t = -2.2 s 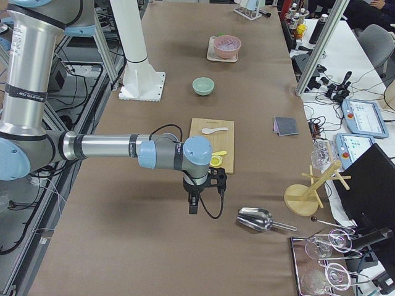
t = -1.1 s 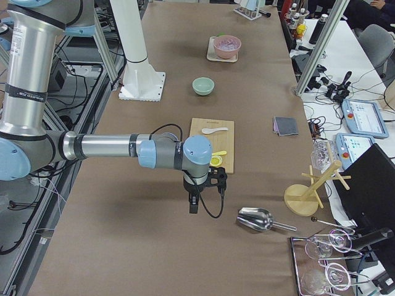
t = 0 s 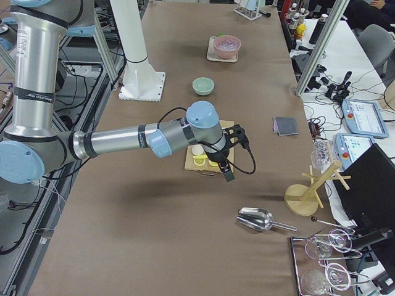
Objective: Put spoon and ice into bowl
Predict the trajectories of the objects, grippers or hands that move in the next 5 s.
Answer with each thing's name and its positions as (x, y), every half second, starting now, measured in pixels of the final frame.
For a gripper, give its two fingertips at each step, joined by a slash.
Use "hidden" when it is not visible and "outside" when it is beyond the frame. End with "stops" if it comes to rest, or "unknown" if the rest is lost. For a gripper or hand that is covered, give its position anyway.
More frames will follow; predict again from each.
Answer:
robot's left gripper: outside outside/(231, 4) (235, 16)/(230, 20) (232, 32)/(226, 37) (228, 40)/(222, 44) (227, 42)/(222, 46) (227, 43)/(222, 47) (226, 44)/(221, 48) (227, 45)/(221, 49) stops
robot's right gripper: (221, 158)/(231, 176) (226, 144)/(233, 162) (229, 134)/(234, 151) (228, 130)/(233, 147) stops

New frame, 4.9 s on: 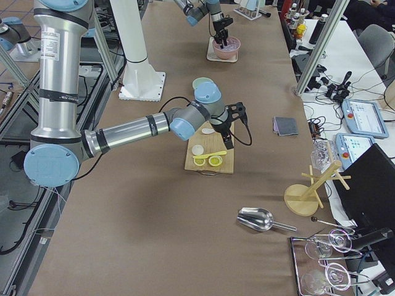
clear ice cube: (224, 46) (224, 45) (223, 44) (222, 47) (220, 54) (215, 62) (209, 71) (206, 77) hidden hidden hidden
robot's left gripper: (225, 46)/(221, 49) (223, 47)/(221, 48) (223, 46)/(221, 47) (224, 43)/(222, 44) (222, 50)/(221, 50) (209, 73)/(208, 73) (206, 80)/(205, 80) (211, 69)/(206, 70) (230, 39)/(225, 42) (237, 6)/(232, 11) outside
robot's right gripper: (227, 131)/(231, 147) (227, 130)/(231, 147) (227, 131)/(231, 147) (227, 130)/(231, 147) (226, 130)/(230, 147) (227, 129)/(230, 146) (227, 129)/(231, 146) (229, 126)/(233, 142) (229, 120)/(233, 135) (226, 116)/(229, 129) (222, 118)/(225, 129)

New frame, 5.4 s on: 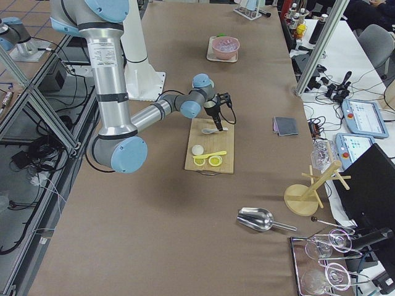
white spoon: (214, 130) (214, 130) (214, 129) (214, 117) (213, 101) (211, 89) (208, 88) (206, 88) (206, 89) (206, 89) hidden
robot's right gripper: (218, 122)/(221, 130) (217, 127)/(220, 134) (219, 127)/(220, 131) (220, 121)/(220, 123) (221, 103)/(220, 105) (214, 85)/(213, 87) (209, 84)/(208, 86) (212, 85)/(210, 88) (218, 78)/(213, 88) (226, 80)/(223, 91) (235, 96)/(237, 107)

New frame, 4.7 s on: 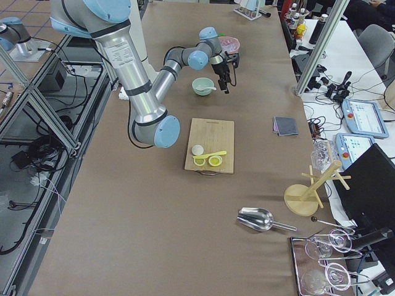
robot's right gripper: (230, 84)/(229, 95) (238, 110)/(243, 122) (227, 153)/(235, 169) (205, 183)/(210, 204) (200, 188)/(204, 209) stops

